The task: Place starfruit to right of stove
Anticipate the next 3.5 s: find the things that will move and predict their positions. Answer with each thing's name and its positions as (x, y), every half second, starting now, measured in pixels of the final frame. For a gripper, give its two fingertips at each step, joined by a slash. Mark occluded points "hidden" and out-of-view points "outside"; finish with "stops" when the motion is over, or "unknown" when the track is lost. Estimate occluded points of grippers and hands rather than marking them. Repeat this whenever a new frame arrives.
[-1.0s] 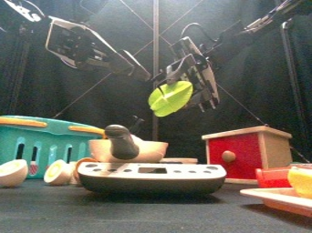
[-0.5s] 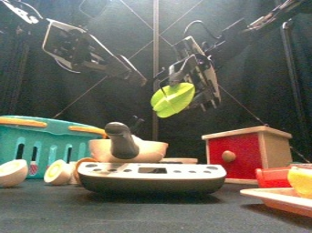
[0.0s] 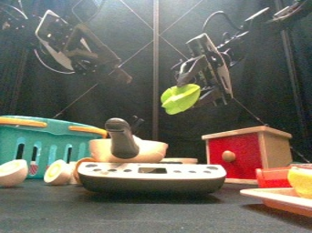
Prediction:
green toy starfruit: (180, 99) (189, 106) (203, 117) (214, 128) (224, 140) (232, 153) (239, 165) (244, 173)
robot's left gripper: (126, 72)/(118, 58) (113, 77)/(104, 63) (110, 81)/(102, 67) (109, 84)/(101, 70) (109, 85)/(102, 71) (109, 86)/(101, 72) stops
robot's right gripper: (184, 82)/(195, 105) (191, 93)/(207, 112) (199, 104)/(217, 118) (213, 120)/(234, 131) (222, 136)/(245, 145) (225, 150)/(248, 155) (223, 149)/(251, 155) (223, 149)/(252, 155)

